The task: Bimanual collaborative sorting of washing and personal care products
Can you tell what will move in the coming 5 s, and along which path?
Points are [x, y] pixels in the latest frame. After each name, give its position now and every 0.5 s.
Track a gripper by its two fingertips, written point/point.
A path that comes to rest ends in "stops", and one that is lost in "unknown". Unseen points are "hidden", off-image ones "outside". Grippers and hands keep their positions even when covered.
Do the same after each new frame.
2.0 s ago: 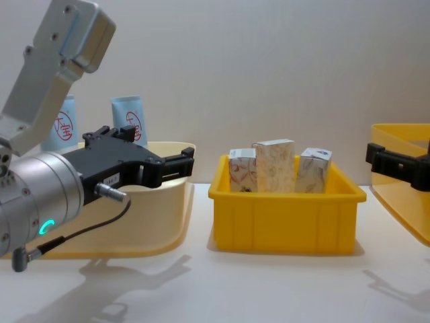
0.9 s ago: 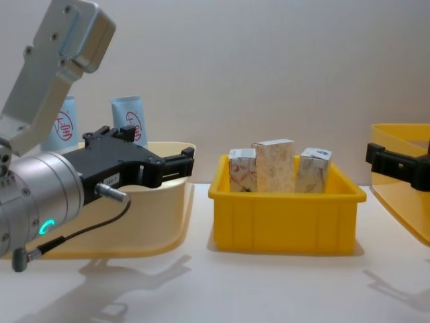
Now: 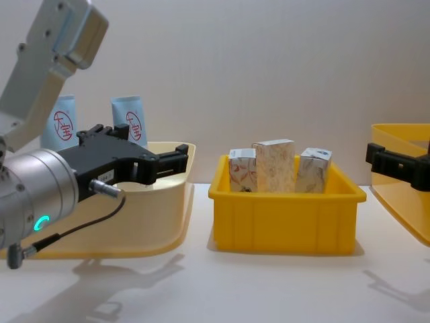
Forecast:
blue and white facial cleanser tube: [132, 152] [132, 152] [132, 152] [132, 152] [132, 152] [132, 152] [134, 152] [136, 132] [145, 93] [177, 69] [227, 73]
left gripper: [183, 153]/[123, 131] [160, 147]/[99, 131] [149, 153]/[93, 143] [153, 147]/[99, 141] [156, 141]/[105, 140] [154, 138]/[109, 138] [147, 137]/[125, 137] [145, 110]/[128, 111] [153, 65]/[135, 69] [182, 35]/[163, 42] [234, 34]/[212, 41]

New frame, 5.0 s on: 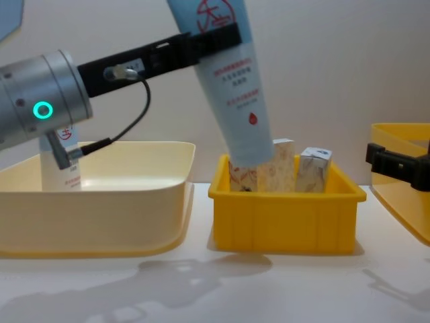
blue and white facial cleanser tube: [227, 73] [253, 93] [261, 100] stops
left gripper: [234, 34]/[212, 41] [265, 58]/[242, 62] [274, 67]/[251, 69] [277, 69]/[253, 72] [278, 70]/[253, 73] [278, 70]/[254, 73] [278, 70]/[254, 73] [278, 70]/[254, 73] [277, 70]/[254, 73] [279, 70]/[254, 73] [290, 69]/[253, 70]
right gripper: [372, 153]/[429, 148] [372, 153]/[429, 148] [375, 150]/[429, 144] [365, 144]/[414, 136] [332, 140]/[374, 127] [295, 139]/[337, 122] [268, 140]/[309, 122] [260, 141]/[296, 124] [259, 140]/[289, 127] [260, 139]/[286, 128] [262, 138]/[284, 128]

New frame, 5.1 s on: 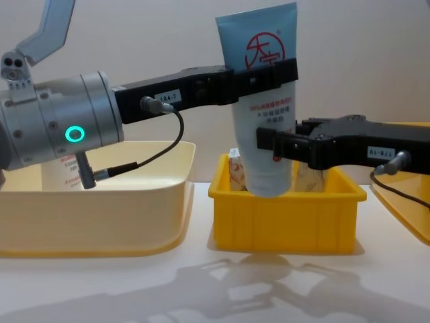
blue and white facial cleanser tube: [263, 101] [263, 101] [299, 83] hidden hidden hidden hidden hidden hidden hidden hidden
right gripper: [262, 138]/[284, 129] [264, 137]/[284, 129] [299, 121]/[319, 114] outside outside outside outside outside outside outside outside

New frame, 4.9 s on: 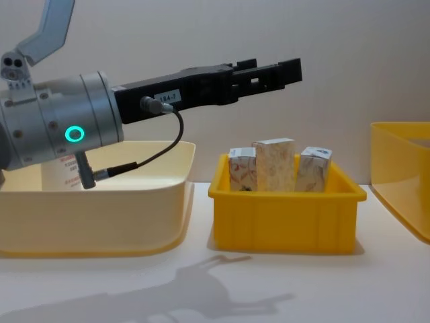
left gripper: [296, 70]/[251, 68] [287, 86]/[241, 81] [276, 107]/[227, 98] [255, 130]/[203, 117] [227, 147]/[172, 129] [199, 155]/[142, 133] [189, 157]/[130, 133] stops
right gripper: outside outside outside [398, 134]/[429, 131] [378, 148]/[429, 144] [372, 153]/[429, 148] [366, 147]/[428, 141] [351, 139]/[412, 133] [336, 139]/[395, 134] [322, 143]/[378, 138] [309, 147]/[361, 142]

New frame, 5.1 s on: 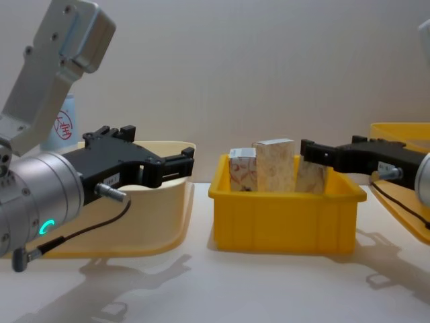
white carton with gray leaf pattern: [311, 185] [311, 185] [311, 185] [311, 185] [311, 185] [311, 185] [311, 185] [310, 185] [313, 172] [323, 130] [362, 59]
right gripper: [305, 148]/[357, 143] [296, 159]/[347, 153] [287, 164]/[337, 159] [288, 165]/[339, 161] [287, 166]/[340, 163] [285, 166]/[337, 162] [288, 163]/[334, 160] [293, 163]/[326, 160] [300, 151]/[324, 149] [310, 107]/[336, 106] [352, 33]/[379, 33]

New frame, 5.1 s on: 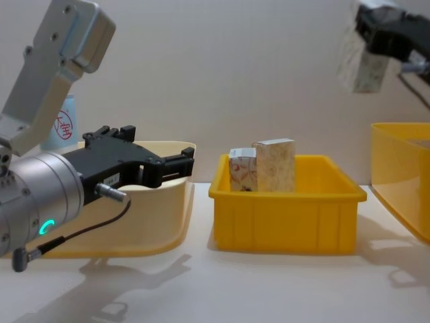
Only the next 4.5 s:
white carton with gray leaf pattern: [370, 44] [429, 30] hidden hidden hidden hidden hidden hidden hidden hidden
right gripper: [361, 17]/[389, 18] [427, 3]/[429, 4] outside outside outside outside outside outside outside outside

